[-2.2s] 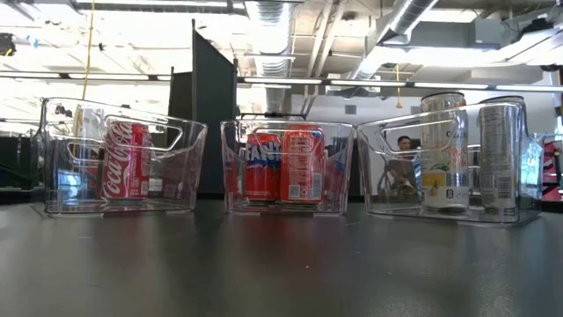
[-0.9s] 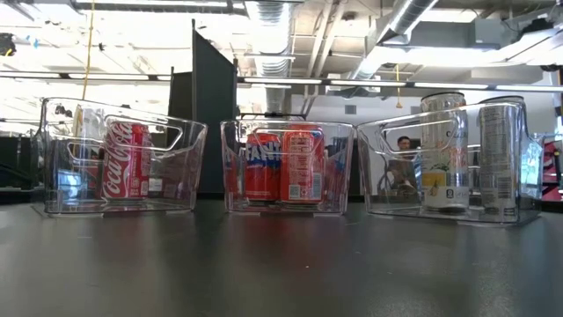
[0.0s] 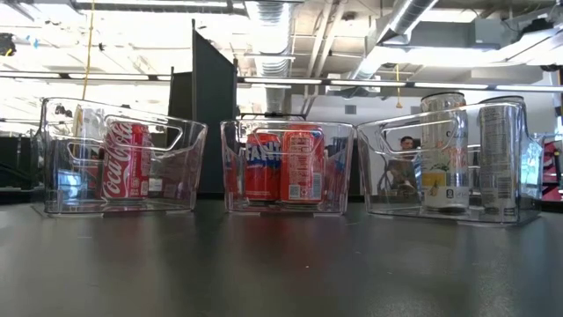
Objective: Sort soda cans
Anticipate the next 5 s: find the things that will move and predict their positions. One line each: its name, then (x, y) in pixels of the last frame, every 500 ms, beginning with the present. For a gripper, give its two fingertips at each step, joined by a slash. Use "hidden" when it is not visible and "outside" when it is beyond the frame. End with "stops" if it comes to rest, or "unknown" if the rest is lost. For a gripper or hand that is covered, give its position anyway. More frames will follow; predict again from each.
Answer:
red Coca-Cola can: hidden hidden hidden hidden hidden hidden (74, 28) (73, 71) (67, 110) (78, 144) (75, 156)
left gripper: outside outside outside outside outside outside (69, 14)/(86, 25) (71, 77)/(85, 83) (59, 126)/(79, 129) (64, 165)/(87, 164) (61, 174)/(85, 172)

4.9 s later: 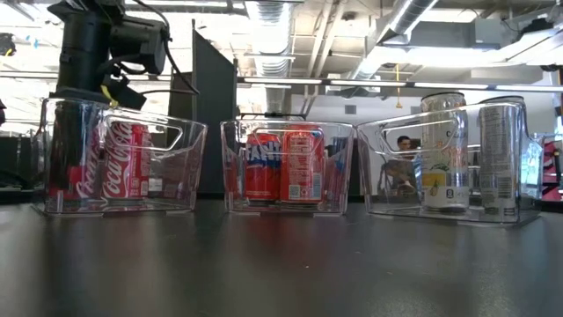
left gripper: (60, 176)/(84, 174) (65, 164)/(87, 164) (62, 157)/(85, 157) (74, 124)/(88, 123) (119, 79)/(130, 75) (171, 45)/(183, 36) (218, 36)/(228, 26) (255, 64)/(262, 56) (262, 74)/(267, 62) (266, 66)/(270, 50) (267, 64)/(271, 48)

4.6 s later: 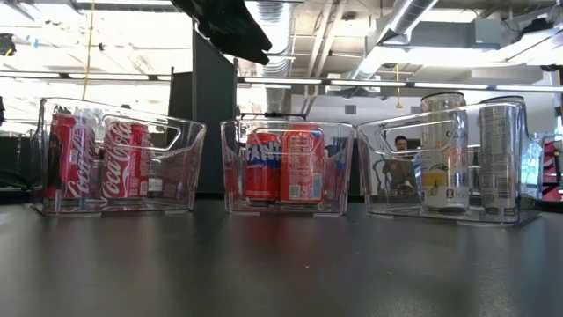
orange Fanta can: hidden hidden hidden hidden hidden hidden hidden (407, 19) (331, 39) (285, 77) (273, 108)
left gripper: (267, 64)/(271, 48) (267, 64)/(271, 48) (266, 65)/(270, 48) (266, 65)/(270, 48) (266, 66)/(269, 49) (266, 66)/(268, 49) (261, 60)/(264, 45) (239, 28)/(241, 21) (211, 10)/(214, 5) (200, 17)/(204, 2) (199, 17)/(203, 1)
right gripper: outside outside outside outside outside outside outside outside (308, 47)/(304, 55) (289, 85)/(279, 88) (280, 120)/(266, 119)

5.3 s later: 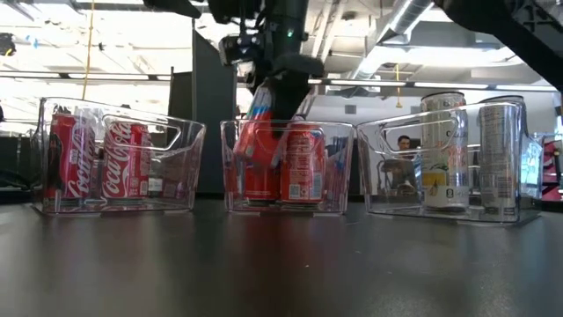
orange Fanta can: (266, 127) (263, 145) (261, 152) (259, 159) (258, 163) stops
right gripper: (276, 138)/(259, 137) (272, 159)/(255, 157) (269, 162)/(253, 159) (266, 164)/(251, 161) (264, 163)/(250, 161) (267, 160)/(251, 158) (272, 156)/(250, 134) (270, 142)/(249, 122) (267, 129)/(247, 109) (288, 92)/(271, 78) (309, 55)/(296, 48)

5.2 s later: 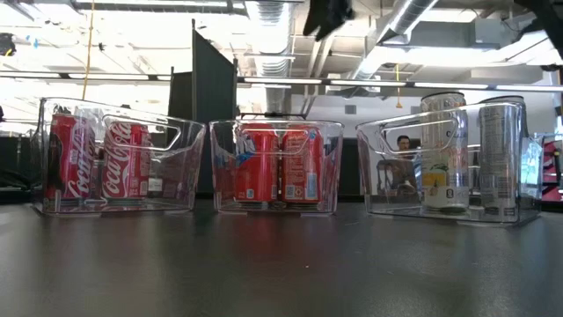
red Coca-Cola can: hidden hidden hidden hidden hidden hidden hidden hidden (279, 83) (240, 40) (202, 27)
right gripper: (318, 41)/(305, 35) (319, 117)/(301, 113) (324, 152)/(299, 150) (323, 157)/(297, 154) (319, 167)/(294, 164) (315, 178)/(292, 174) (300, 144)/(290, 143) (285, 110)/(288, 112) (270, 76)/(286, 81) (237, 36)/(248, 45) (199, 18)/(210, 30)

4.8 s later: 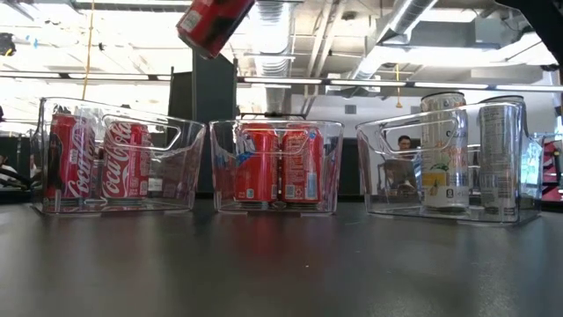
red Coca-Cola can: (216, 15) (186, 52) (190, 66) (190, 60) (191, 54) (191, 51) (191, 58) (184, 63) (166, 65) (142, 74) (138, 91)
left gripper: outside outside (178, 19)/(183, 0) (188, 36)/(193, 28) (199, 52)/(204, 57) (207, 67)/(212, 81) (206, 76)/(209, 88) (202, 80)/(202, 91) (189, 79)/(187, 89) (166, 86)/(169, 96) (162, 104)/(163, 114)
right gripper: (216, 12)/(225, 23) (182, 44)/(194, 55) (186, 59)/(199, 69) (187, 51)/(199, 62) (187, 44)/(199, 55) (188, 38)/(199, 49) (191, 38)/(202, 48) (194, 38)/(204, 48) outside outside (157, 24)/(172, 20)

